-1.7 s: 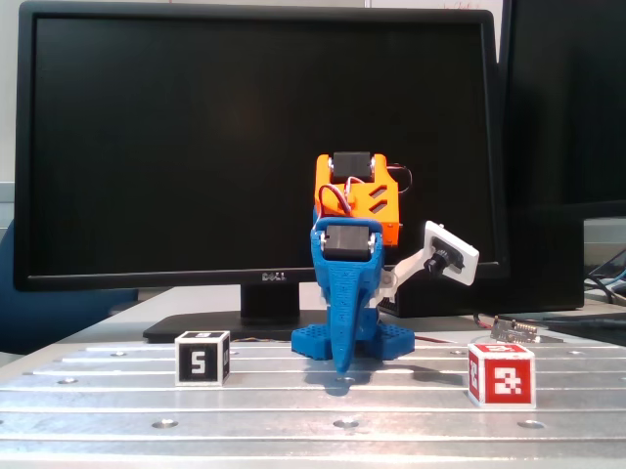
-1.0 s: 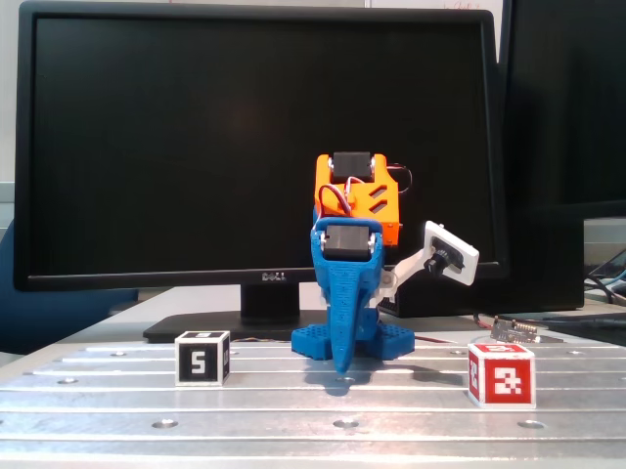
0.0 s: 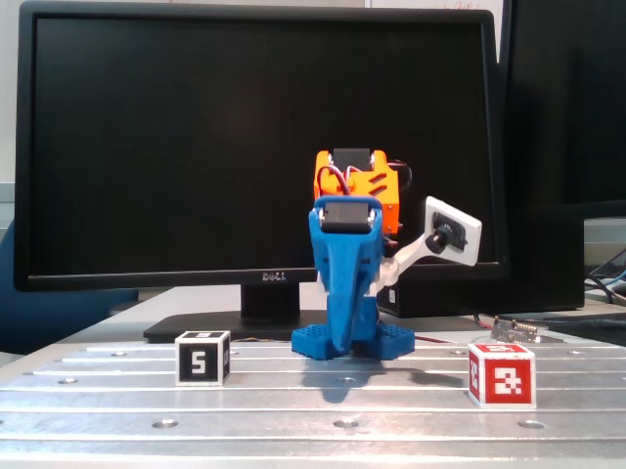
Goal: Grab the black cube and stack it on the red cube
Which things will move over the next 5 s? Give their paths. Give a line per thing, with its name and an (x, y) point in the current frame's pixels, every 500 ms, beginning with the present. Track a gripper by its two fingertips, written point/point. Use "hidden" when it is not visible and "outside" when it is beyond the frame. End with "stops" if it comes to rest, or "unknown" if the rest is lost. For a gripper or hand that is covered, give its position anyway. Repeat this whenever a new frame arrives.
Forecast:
blue robot gripper: (340, 352)/(342, 351) (290, 310)/(294, 308) (241, 268)/(246, 266) (224, 282)/(231, 279) (208, 296)/(216, 292) (192, 311)/(202, 306) (193, 326)/(206, 322) (195, 342)/(210, 338) (196, 363)/(213, 356) (197, 380)/(215, 368) (199, 381)/(214, 369)

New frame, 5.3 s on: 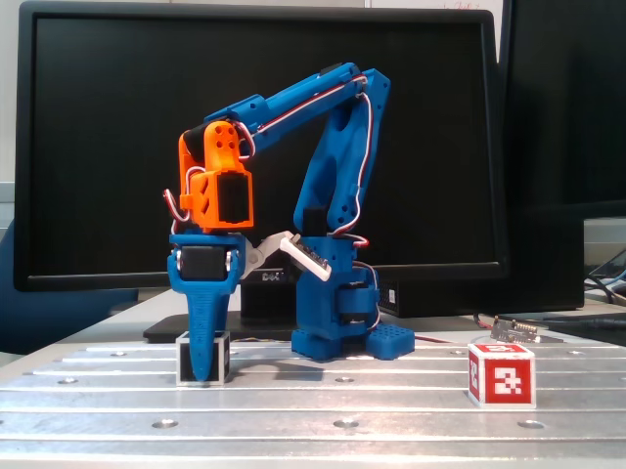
black cube with white markings: (203, 358) (204, 353) (204, 328) (204, 303) (310, 265) (448, 266) (485, 295) (498, 298) (497, 305) (497, 312) (498, 318)
blue robot gripper: (202, 380)/(214, 369) (203, 375)/(214, 365) (205, 349)/(213, 341) (207, 323)/(211, 317) (316, 286)/(315, 280) (461, 286)/(443, 280) (498, 318)/(479, 309) (513, 322)/(491, 313) (512, 329)/(491, 320) (511, 336)/(490, 327) (513, 342)/(491, 333)

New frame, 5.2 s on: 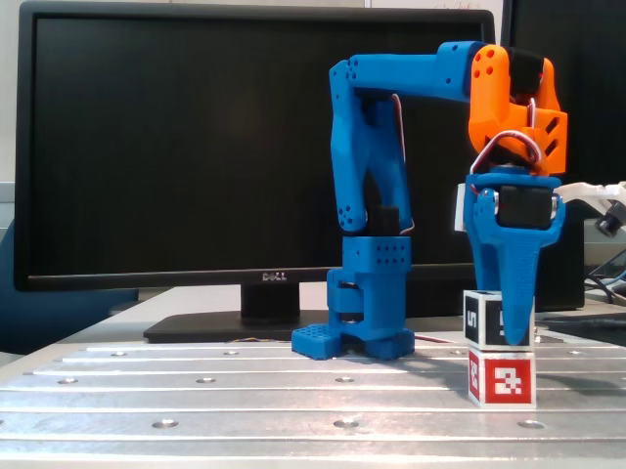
blue robot gripper: (515, 344)/(491, 335) (518, 345)/(492, 335) (520, 346)/(492, 335) (525, 300)/(493, 296) (529, 253)/(495, 258) (488, 241)/(456, 244) (373, 248)/(363, 248) (301, 284)/(305, 281) (301, 318)/(304, 313) (309, 330)/(312, 326) (315, 342)/(318, 338)

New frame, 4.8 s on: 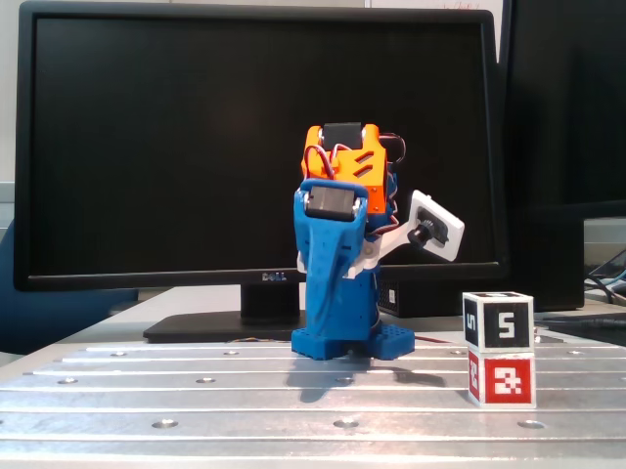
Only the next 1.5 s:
blue robot gripper: (314, 337)/(317, 334) (316, 348)/(319, 345) (318, 359)/(321, 356) (320, 370)/(323, 366)

